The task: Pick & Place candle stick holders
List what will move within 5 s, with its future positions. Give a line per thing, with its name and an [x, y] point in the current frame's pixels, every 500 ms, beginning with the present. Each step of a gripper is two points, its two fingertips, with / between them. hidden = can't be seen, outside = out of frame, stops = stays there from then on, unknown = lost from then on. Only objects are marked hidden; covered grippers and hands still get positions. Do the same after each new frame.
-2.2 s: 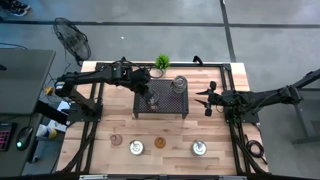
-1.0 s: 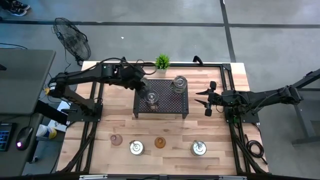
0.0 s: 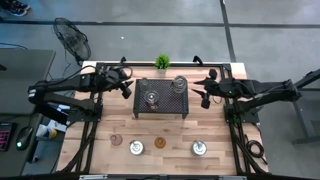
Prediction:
glass candle holder with amber base: [152, 100] [152, 100] [152, 100] [152, 100] [152, 100] [152, 100] [152, 99] [156, 99] [159, 97] [161, 92] [162, 90]
robot's left gripper: [131, 77]/[133, 80] [123, 81]/[125, 84] [120, 85]/[121, 89] [120, 87]/[121, 91] stops
robot's right gripper: [191, 89]/[193, 83] [172, 87]/[173, 81] [157, 85]/[158, 79] [155, 90]/[156, 85] [154, 94]/[155, 89] [155, 96]/[156, 91] [155, 94]/[156, 91] [156, 93]/[156, 93] [159, 89]/[159, 89] [159, 84]/[159, 84] [159, 83]/[159, 83]

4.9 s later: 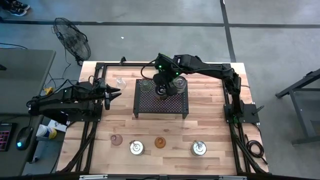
glass candle holder with amber base: [162, 91] [162, 86] [162, 82] stops
robot's right gripper: [159, 84]/[159, 84] [158, 81]/[158, 81] [158, 75]/[158, 75] [161, 79]/[161, 79] [160, 77]/[160, 77] [161, 77]/[160, 76] [160, 77]/[157, 75] [162, 72]/[160, 69] [172, 65]/[172, 61] [181, 71]/[182, 67] [185, 76]/[186, 72]

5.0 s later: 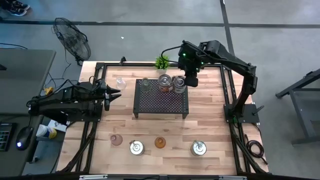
robot's left gripper: [120, 91]/[121, 94] [120, 89]/[121, 93] [118, 79]/[121, 82] [115, 73]/[119, 75] [114, 77]/[117, 78] [114, 76]/[117, 77] [115, 77]/[118, 78] stops
robot's right gripper: [185, 76]/[186, 72] [188, 77]/[189, 74] [191, 78]/[192, 75] [194, 78]/[196, 75] [196, 79]/[198, 76] stops

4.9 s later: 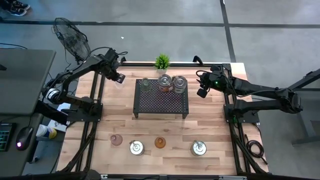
small clear glass candle holder: [119, 82] [120, 82] [118, 80] [116, 75] [124, 78] [129, 84] [133, 89] [135, 90] [137, 92] [138, 93] [139, 95]
robot's left gripper: [117, 79]/[117, 79] [117, 79]/[118, 79] [116, 78]/[116, 79] [111, 71]/[111, 71] [119, 73]/[119, 74] [127, 81]/[127, 82] [129, 83]/[130, 84] [132, 85]/[132, 85] [134, 86]/[134, 86] [135, 88]/[135, 88] [137, 89]/[137, 89]

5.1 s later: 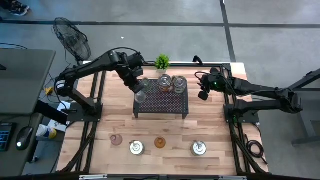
robot's left gripper: [137, 89]/[137, 90] [139, 90]/[139, 90] [138, 89]/[139, 91] [140, 89]/[141, 90] [141, 88]/[142, 89] [142, 85]/[144, 87] [141, 79]/[144, 83] [130, 70]/[133, 74] [125, 75]/[128, 79] [120, 83]/[122, 87] [117, 90]/[119, 94]
robot's right gripper: [197, 83]/[199, 80] [197, 83]/[199, 80] [197, 84]/[199, 81] [197, 84]/[199, 81] [197, 84]/[199, 81] [197, 84]/[199, 81] [198, 85]/[200, 82] [199, 85]/[200, 82] [200, 91]/[202, 88] [203, 91]/[204, 88] [204, 92]/[205, 89]

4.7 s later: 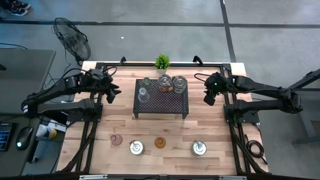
robot's left gripper: [119, 87]/[121, 91] [116, 91]/[118, 95] [113, 98]/[115, 101] [115, 105]/[117, 108] [115, 120]/[118, 123] [112, 129]/[116, 132] [110, 135]/[115, 137] [108, 137]/[113, 139] [107, 135]/[113, 136] [107, 136]/[112, 137] [109, 138]/[114, 139]
robot's right gripper: [204, 92]/[205, 89] [204, 94]/[205, 91] [204, 97]/[205, 94] [203, 97]/[204, 94] [203, 98]/[204, 95] stops

